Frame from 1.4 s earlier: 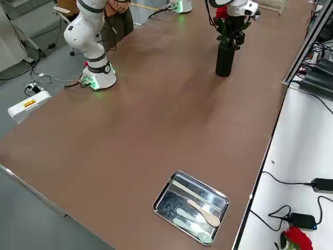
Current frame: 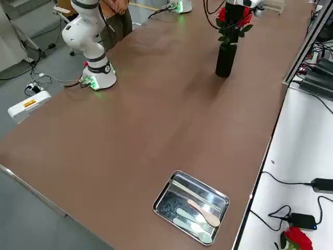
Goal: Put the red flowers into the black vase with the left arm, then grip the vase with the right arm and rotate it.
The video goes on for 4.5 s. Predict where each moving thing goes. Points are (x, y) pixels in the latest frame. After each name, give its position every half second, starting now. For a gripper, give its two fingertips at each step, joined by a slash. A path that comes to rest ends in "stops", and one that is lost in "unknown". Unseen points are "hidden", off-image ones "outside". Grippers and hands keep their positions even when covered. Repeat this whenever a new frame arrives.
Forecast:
robot's right gripper: (230, 48)/(226, 37) (203, 42)/(213, 32) (183, 44)/(198, 34) (188, 43)/(202, 32) (193, 47)/(205, 35) (194, 46)/(206, 35) (194, 46)/(206, 35) (195, 46)/(207, 34) stops

